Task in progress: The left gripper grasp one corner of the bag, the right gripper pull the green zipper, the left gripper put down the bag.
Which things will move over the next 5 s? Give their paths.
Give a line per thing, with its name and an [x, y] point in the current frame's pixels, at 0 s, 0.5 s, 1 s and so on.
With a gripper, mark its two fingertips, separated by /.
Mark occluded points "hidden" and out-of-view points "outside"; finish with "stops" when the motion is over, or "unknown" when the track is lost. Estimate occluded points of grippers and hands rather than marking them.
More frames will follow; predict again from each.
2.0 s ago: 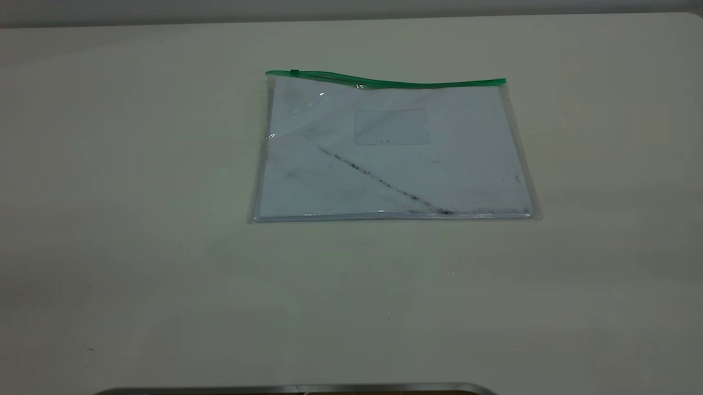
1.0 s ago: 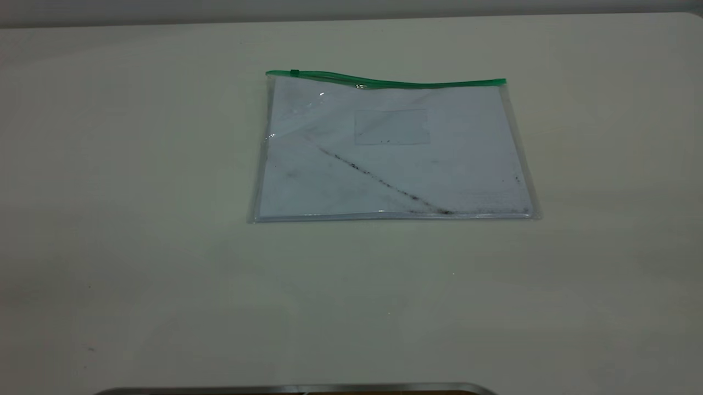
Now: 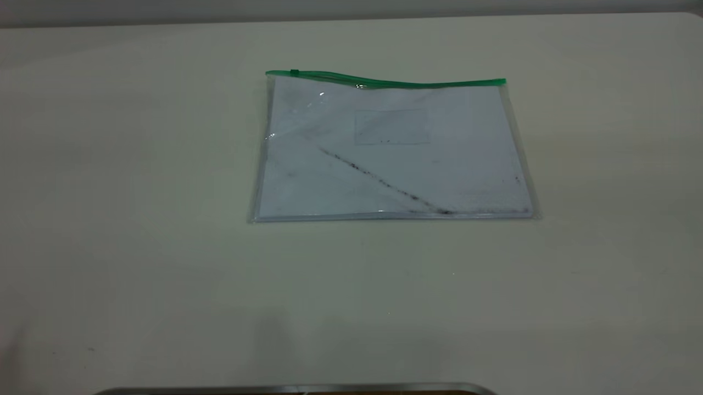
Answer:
clear document bag with green zipper: [392, 150] [392, 150] [392, 150] [392, 150] [392, 150] [392, 150] [392, 150] [388, 152] [376, 160] [335, 174] [373, 174]
green zipper slider: [294, 72] [294, 72] [294, 72] [294, 72] [294, 72] [295, 71] [296, 69] [298, 66] [300, 61] [298, 48] [359, 26]
robot's left gripper: outside outside outside [197, 47]/[224, 39] [237, 89]/[260, 84] [270, 99]/[292, 93] [276, 92]/[298, 85] [294, 94]/[314, 88] [305, 90]/[307, 90] [286, 78]/[286, 80] [348, 50]/[347, 52]
robot's right gripper: outside outside outside outside outside outside outside outside outside outside [515, 29]/[554, 3]

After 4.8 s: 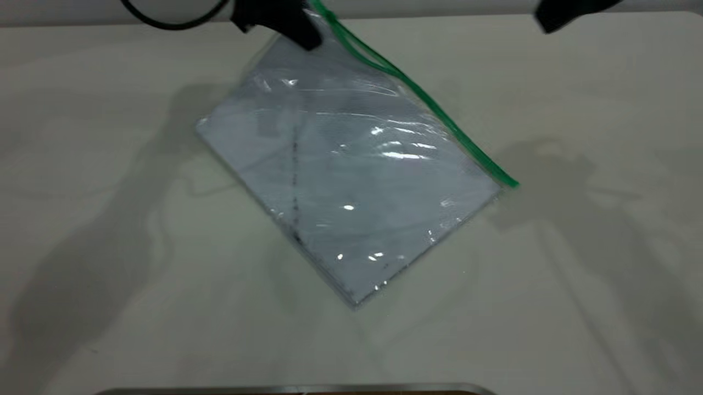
clear document bag with green zipper: [351, 162] [416, 198] [446, 199] [470, 200] [477, 205] [485, 207] [484, 193] [470, 173] [455, 160] [443, 152] [432, 154]
green zipper slider: [331, 16] [417, 45] [444, 40] [464, 36] [470, 38] [476, 40] [475, 36] [470, 36] [483, 51] [520, 71] [559, 96]
robot's left gripper: [318, 42]/[317, 44] [407, 68]/[405, 71] [431, 61]/[430, 64] [458, 60]/[457, 64] [470, 65]/[468, 69] [477, 65]/[475, 68] [466, 52]/[465, 55] [455, 33]/[454, 36] [439, 24]/[438, 27] [398, 12]/[397, 14] [361, 36]/[360, 38]
robot's right gripper: [550, 26]/[593, 2] [475, 55]/[510, 26] [466, 55]/[503, 30] [467, 47]/[496, 30] [467, 45]/[492, 32] [478, 46]/[480, 44] [477, 47]/[479, 45] [474, 40]/[477, 39] [484, 52]/[486, 51] [531, 85]/[533, 84] [592, 131]/[594, 130]

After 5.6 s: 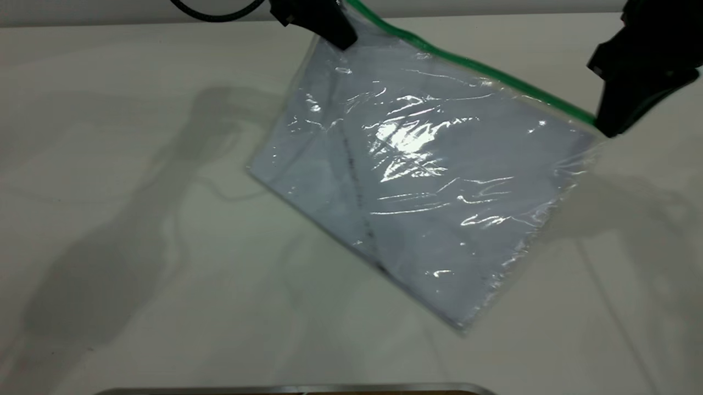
clear document bag with green zipper: [420, 157] [400, 164] [381, 171] [362, 177] stops
green zipper slider: [604, 125] [575, 133] [546, 141] [516, 149] stops
robot's left gripper: [350, 43]/[350, 46] [315, 38]/[318, 59] outside outside outside outside outside outside outside outside outside
robot's right gripper: [613, 135]/[619, 132] [605, 129]/[642, 112] outside outside outside outside outside outside stops

